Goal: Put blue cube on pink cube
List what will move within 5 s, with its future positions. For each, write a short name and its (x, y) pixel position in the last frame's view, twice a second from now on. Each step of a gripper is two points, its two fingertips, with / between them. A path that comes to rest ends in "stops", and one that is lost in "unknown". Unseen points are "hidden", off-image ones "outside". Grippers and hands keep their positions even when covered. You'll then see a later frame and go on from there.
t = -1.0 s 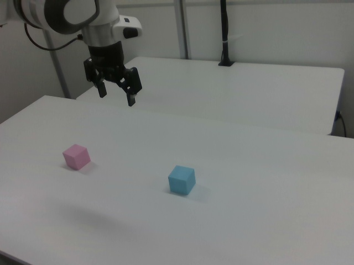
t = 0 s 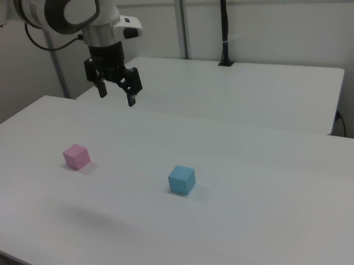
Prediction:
gripper: (132, 105)/(106, 97) (132, 105)/(106, 97) (132, 105)/(106, 97) (132, 105)/(106, 98) (132, 106)/(106, 98) (133, 107)/(107, 99) (151, 109)/(125, 104) (177, 137)/(151, 132) (187, 156)/(162, 152) (191, 169)/(166, 165) (194, 178)/(169, 174)

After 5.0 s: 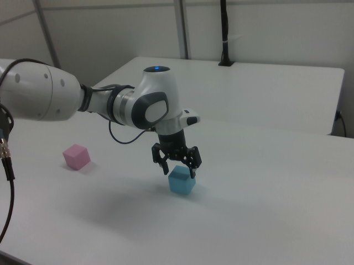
blue cube: (182, 180) (179, 175) (174, 167) (152, 144) (129, 142) (106, 141) (83, 139) (75, 141) (71, 142) stops
gripper: (194, 178)/(169, 174) (191, 180)/(175, 178) (182, 167)/(167, 164) (161, 144)/(145, 141) (120, 131)/(106, 127) (93, 128)/(83, 124) (84, 139)/(74, 134) (80, 141)/(70, 137) (73, 142)/(63, 138) (75, 142)/(59, 137) (81, 131)/(66, 125)

